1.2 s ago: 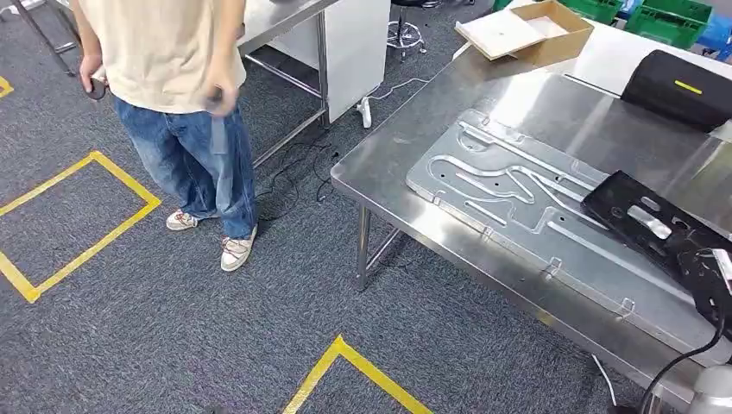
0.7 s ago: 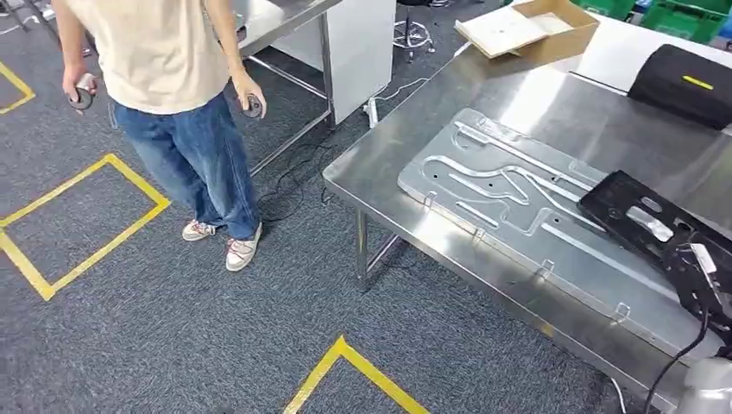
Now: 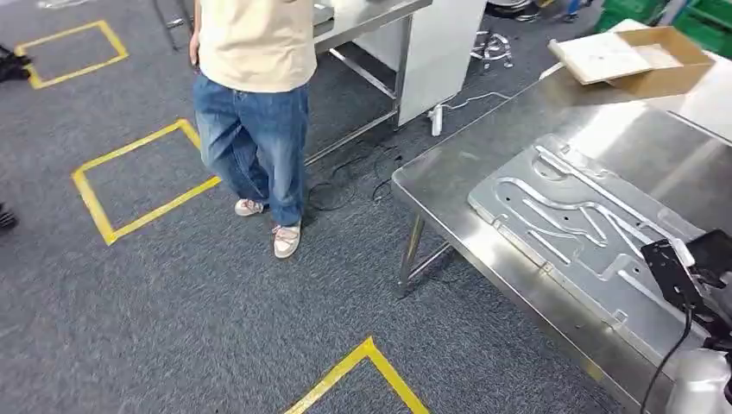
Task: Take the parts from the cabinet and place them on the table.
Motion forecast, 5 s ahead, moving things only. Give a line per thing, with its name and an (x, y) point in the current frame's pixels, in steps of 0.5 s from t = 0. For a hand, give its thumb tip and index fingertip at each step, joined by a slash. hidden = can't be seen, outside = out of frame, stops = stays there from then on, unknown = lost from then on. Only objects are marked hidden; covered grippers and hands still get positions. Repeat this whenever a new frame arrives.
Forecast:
right robot hand: outside outside outside (699, 271)/(723, 215) (691, 269)/(714, 213) (682, 263)/(702, 210) (676, 262)/(695, 209) (665, 258)/(683, 205) (656, 255)/(670, 201) (646, 253)/(659, 198) (637, 254)/(648, 200)
human hand on the left: (200, 59)/(193, 66) (260, 50)/(253, 58) (319, 40)/(312, 49) (384, 37)/(376, 46) (453, 42)/(443, 51) (508, 51)/(496, 60) (580, 71)/(566, 80) (653, 102)/(639, 109) outside outside outside
human hand on the right: outside outside outside outside (538, 148)/(547, 157) (565, 162)/(563, 178) (621, 181)/(617, 204) outside outside outside outside

